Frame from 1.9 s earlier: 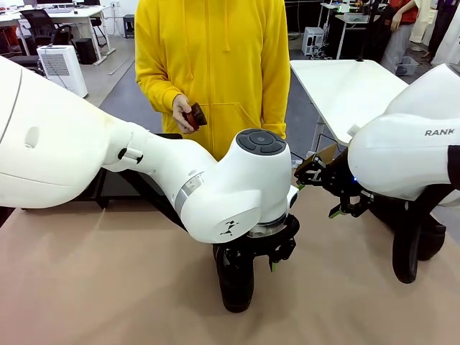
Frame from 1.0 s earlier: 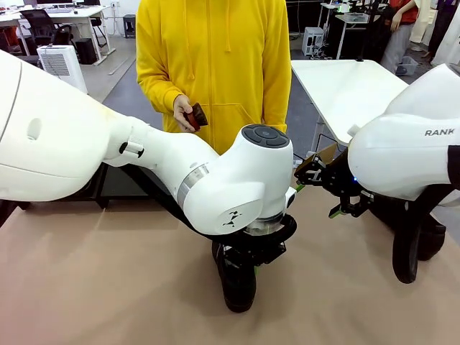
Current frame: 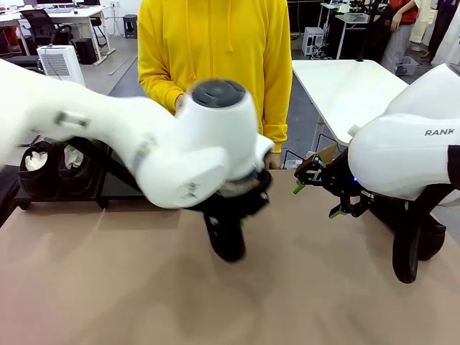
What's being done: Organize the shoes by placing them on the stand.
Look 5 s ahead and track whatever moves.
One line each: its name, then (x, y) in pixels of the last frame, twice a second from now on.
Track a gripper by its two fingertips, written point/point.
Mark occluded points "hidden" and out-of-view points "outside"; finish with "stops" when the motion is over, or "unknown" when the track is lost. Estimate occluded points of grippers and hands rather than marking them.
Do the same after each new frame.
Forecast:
black leather shoe: (223, 213) (172, 172) (139, 145) (130, 146) (124, 155) stops
robot's left gripper: (236, 217)/(234, 217) (161, 175)/(159, 175) (150, 149)/(149, 149) (135, 157)/(134, 157) (131, 160)/(129, 160) (135, 162)/(127, 161) (141, 154)/(117, 151) (146, 157)/(114, 153) (148, 153)/(116, 149) (166, 105)/(129, 106) (205, 168)/(167, 172)
robot's right gripper: (329, 215)/(297, 191) (329, 215)/(297, 191) (329, 215)/(297, 191) (329, 215)/(297, 191) (329, 215)/(297, 191) (329, 215)/(297, 191) (329, 215)/(297, 191) (329, 215)/(297, 191) (329, 215)/(297, 191) (334, 215)/(300, 194) (380, 201)/(345, 193)

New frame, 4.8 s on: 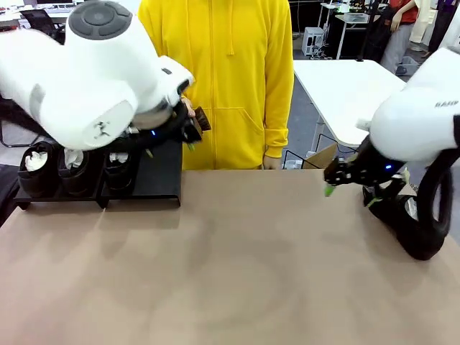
black leather shoe: (405, 221) (405, 221) (405, 221) (405, 221) (405, 221) (405, 221) (406, 220) (407, 220) (375, 222) (322, 226) (286, 236)
robot's left gripper: (190, 145)/(153, 148) (192, 167)/(153, 173) (197, 169)/(158, 174) stops
robot's right gripper: (362, 206)/(326, 193) (393, 205)/(358, 200) (394, 206)/(360, 203) (410, 202)/(376, 203) (413, 212)/(381, 217) (414, 220)/(383, 225) (407, 224)/(392, 227) (402, 226)/(400, 226) (384, 201)/(382, 201) (306, 219)/(305, 218) (274, 241)/(272, 240)

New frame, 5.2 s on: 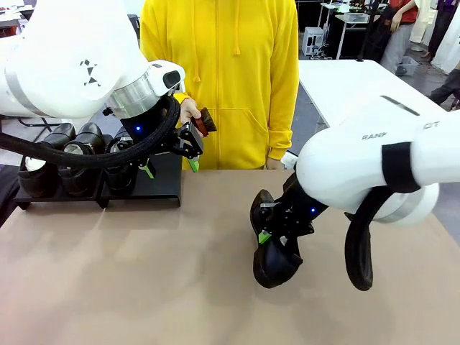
black leather shoe: (274, 240) (266, 249) (261, 255) stops
robot's left gripper: (196, 169)/(157, 173) (196, 169)/(157, 173) (196, 169)/(157, 173) (196, 169)/(157, 173) (196, 169)/(157, 173) (196, 169)/(157, 173) (204, 194)/(161, 203) (237, 244)/(191, 257) (258, 256)/(216, 268) (268, 266)/(229, 275) (264, 274)/(236, 280)
robot's right gripper: (264, 241)/(262, 240) (262, 249)/(250, 245) (270, 245)/(243, 232) (276, 245)/(243, 229) (275, 246)/(243, 230) (277, 243)/(244, 227) (351, 190)/(323, 166) (372, 192)/(344, 167) (369, 188)/(340, 163) stops

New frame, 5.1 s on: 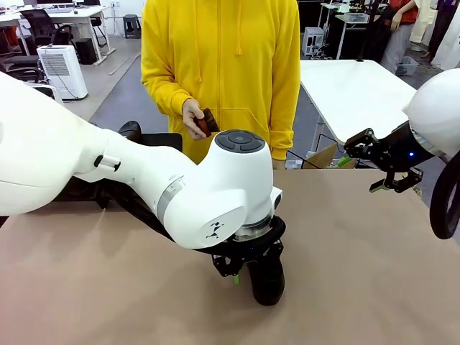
black leather shoe: (259, 256) (259, 256) (259, 252) (222, 209) (186, 166) (165, 152) (159, 156) stops
robot's left gripper: (263, 274)/(238, 279) (254, 275)/(249, 276) (250, 274)/(249, 274) (183, 188)/(181, 188) (157, 167)/(156, 166) (150, 166)/(149, 166) (145, 164)/(144, 164) (146, 166)/(141, 166) (156, 161)/(133, 161) (165, 154)/(131, 156) (165, 157)/(131, 159)

